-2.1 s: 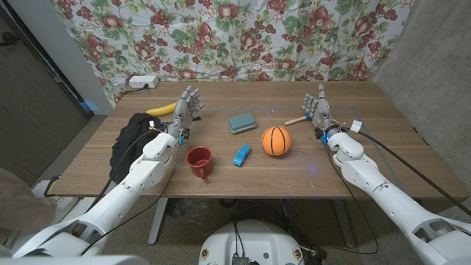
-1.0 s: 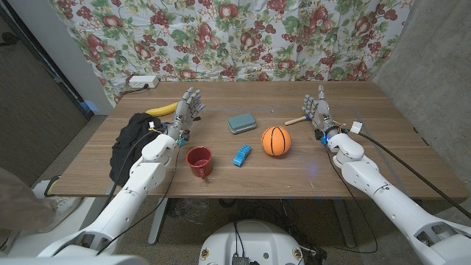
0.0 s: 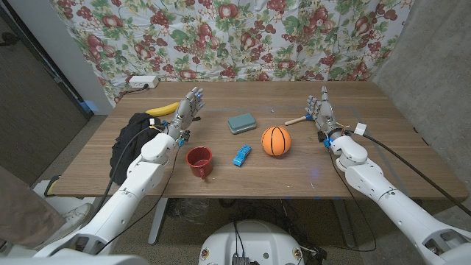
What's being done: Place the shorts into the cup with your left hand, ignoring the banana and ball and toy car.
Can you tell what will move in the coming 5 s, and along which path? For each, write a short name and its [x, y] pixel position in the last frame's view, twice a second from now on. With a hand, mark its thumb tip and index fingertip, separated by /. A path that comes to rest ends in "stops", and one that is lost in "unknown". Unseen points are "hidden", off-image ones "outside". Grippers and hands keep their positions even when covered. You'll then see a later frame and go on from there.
left robot hand: [197, 88]/[202, 89] [199, 87]/[203, 88] [200, 86]/[202, 87] [201, 87]/[200, 87] [200, 89]/[198, 86] [200, 91]/[196, 86] [200, 93]/[193, 88] [199, 95]/[191, 89] [199, 97]/[190, 89] [198, 100]/[189, 90] [195, 102]/[187, 90]

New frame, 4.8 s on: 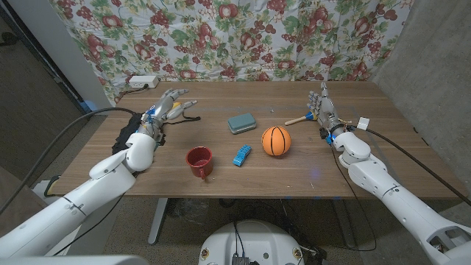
left robot hand: [197, 102]/[188, 91] [193, 104]/[185, 90] [191, 106]/[184, 92] [189, 108]/[183, 93] [186, 108]/[178, 92] [185, 110]/[176, 94] [183, 113]/[174, 97] [180, 115]/[171, 99] [177, 116]/[169, 100] [174, 116]/[166, 100] [171, 118]/[163, 102]
right robot hand: [323, 82]/[311, 92] [322, 83]/[309, 92] [320, 83]/[308, 92] [319, 83]/[307, 92] [318, 83]/[306, 92] [316, 82]/[305, 91] stops

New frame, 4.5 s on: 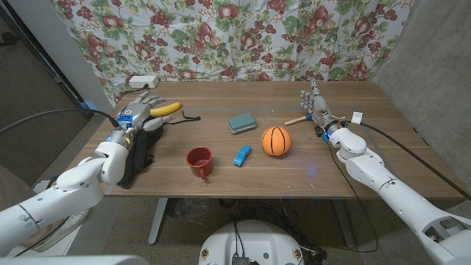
left robot hand: [174, 116]/[166, 100] [171, 118]/[163, 102] [168, 120]/[161, 104] [166, 122]/[158, 106] [164, 124]/[155, 109] [162, 125]/[152, 111] [161, 126]/[150, 113] [160, 127]/[148, 114] stops

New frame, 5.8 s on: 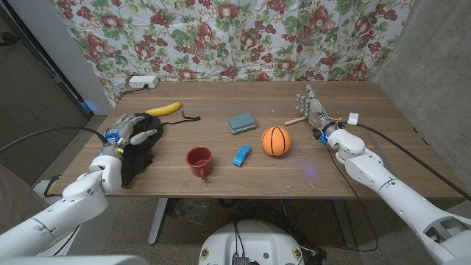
left robot hand: [157, 130]/[145, 118] [156, 132]/[144, 119] [155, 133]/[142, 120] [155, 134]/[141, 121] [155, 136]/[142, 123] [155, 137]/[142, 124] [155, 138]/[143, 124] [155, 138]/[143, 124] [156, 139]/[143, 126] [156, 141]/[143, 128] [156, 143]/[143, 130]

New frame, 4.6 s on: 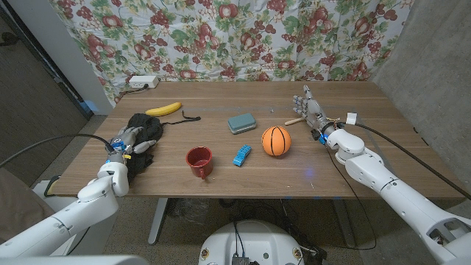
left robot hand: [156, 141]/[143, 128] [157, 143]/[143, 130] [158, 145]/[145, 132] [157, 145]/[145, 133] [155, 146]/[145, 133] [149, 148]/[144, 134] [144, 149]/[142, 133] [142, 149]/[142, 133] [143, 150]/[142, 134] [145, 149]/[144, 134] [147, 143]/[149, 128]

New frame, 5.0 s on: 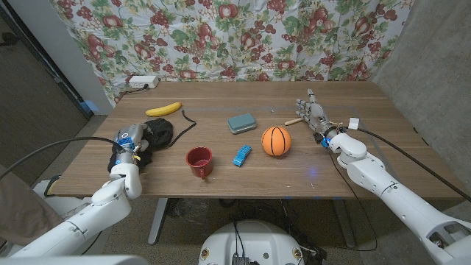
black shorts: [142, 144] [146, 140] [149, 135] [152, 129] [155, 124] [156, 121] [158, 119] [162, 117] [166, 116] [171, 117] [175, 119]
left robot hand: [147, 143]/[149, 128] [151, 135]/[153, 121] [153, 130]/[156, 115] [154, 126]/[158, 110] [156, 121]/[160, 106] [156, 118]/[162, 103] [158, 116]/[164, 100] [162, 114]/[168, 99] [166, 113]/[173, 99] [170, 114]/[177, 100] [175, 116]/[182, 102]

